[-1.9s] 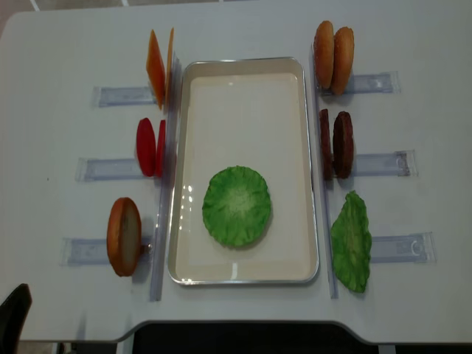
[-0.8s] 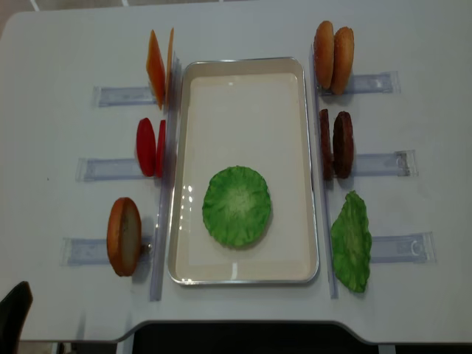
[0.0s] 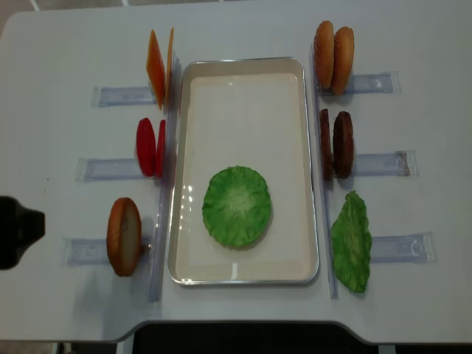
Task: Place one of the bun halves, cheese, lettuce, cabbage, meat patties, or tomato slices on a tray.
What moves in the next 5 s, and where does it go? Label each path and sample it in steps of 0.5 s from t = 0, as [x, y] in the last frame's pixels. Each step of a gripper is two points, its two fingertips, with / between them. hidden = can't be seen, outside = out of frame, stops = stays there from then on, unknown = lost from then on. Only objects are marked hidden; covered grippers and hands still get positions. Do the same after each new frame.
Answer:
black robot gripper: [43, 233]/[44, 214] [17, 158]/[47, 158] [4, 81]/[58, 81] [22, 83]/[72, 84] [56, 83]/[106, 85] [113, 109]/[162, 114] [138, 125]/[186, 131] [144, 133]/[190, 139] [148, 139]/[193, 146] [147, 142]/[191, 149] [149, 146]/[181, 151]

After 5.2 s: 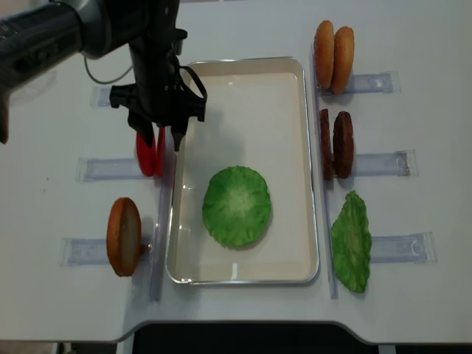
red tomato slice: [161, 148] [161, 148] [159, 148] [161, 143] [164, 130] [184, 129] [214, 147] [226, 176] [237, 180] [243, 183] [248, 189]
black robot gripper: [150, 147]/[176, 151] [151, 147]/[169, 150] [156, 148]/[163, 150] [156, 142]/[164, 145] [156, 130]/[164, 132] [174, 129]/[182, 129] [204, 148]/[211, 145] [217, 179]/[222, 176] [228, 185]/[233, 182] [233, 188]/[238, 185] [237, 193]/[243, 190]

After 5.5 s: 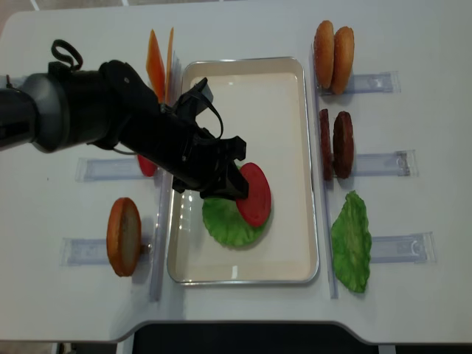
red tomato slice: [253, 195] [252, 195] [249, 196] [247, 196] [245, 196] [241, 201] [239, 205] stops
black robot gripper: [240, 199]/[247, 196] [239, 200]/[246, 197] [236, 200]/[243, 197] [233, 200]/[241, 197] [231, 200]/[239, 196] [221, 206]/[241, 197] [203, 204]/[233, 194] [171, 186]/[204, 182] [135, 163]/[170, 165] [74, 145]/[111, 144] [29, 135]/[67, 132]

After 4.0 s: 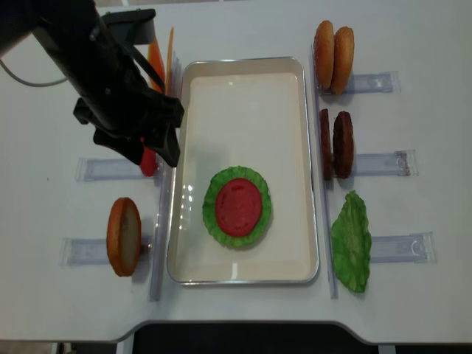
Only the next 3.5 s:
black robot gripper: [139, 164]/[175, 167] [79, 146]/[115, 145] [30, 134]/[68, 131] [18, 158]/[55, 152] [11, 247]/[36, 225] [28, 302]/[27, 283] [31, 306]/[27, 289] [38, 306]/[33, 289]

